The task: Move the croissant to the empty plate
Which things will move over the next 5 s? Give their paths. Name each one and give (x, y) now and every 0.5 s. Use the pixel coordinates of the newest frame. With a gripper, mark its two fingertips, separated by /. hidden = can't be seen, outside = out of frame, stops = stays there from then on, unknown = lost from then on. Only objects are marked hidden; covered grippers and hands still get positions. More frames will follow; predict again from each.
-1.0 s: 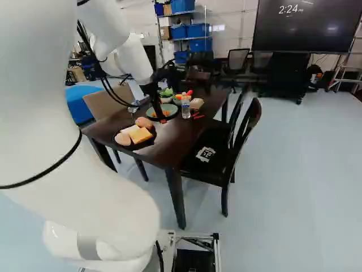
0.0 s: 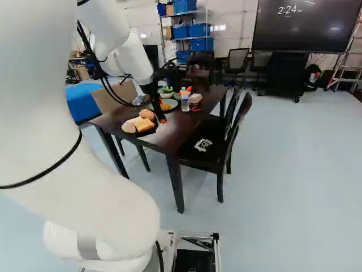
robot's right gripper: (162, 107)/(166, 126) (162, 107)/(166, 126) (162, 107)/(166, 126) (161, 109)/(167, 127) (159, 111)/(169, 129) (156, 114)/(171, 131) (154, 119)/(174, 132) (153, 123)/(176, 132) (153, 127)/(177, 131) (153, 129)/(178, 131) (154, 131)/(179, 131)

